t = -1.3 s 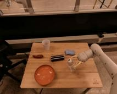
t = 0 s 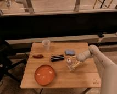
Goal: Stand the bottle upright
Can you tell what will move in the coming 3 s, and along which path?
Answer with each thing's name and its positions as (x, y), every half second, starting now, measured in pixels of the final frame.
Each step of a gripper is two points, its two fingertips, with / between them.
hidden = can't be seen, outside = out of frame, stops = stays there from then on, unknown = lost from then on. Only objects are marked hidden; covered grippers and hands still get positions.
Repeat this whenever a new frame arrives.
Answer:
robot's right gripper: (70, 65)/(70, 64) (70, 65)/(70, 64) (71, 66)/(69, 64) (73, 69)/(67, 60) (74, 70)/(67, 59) stops

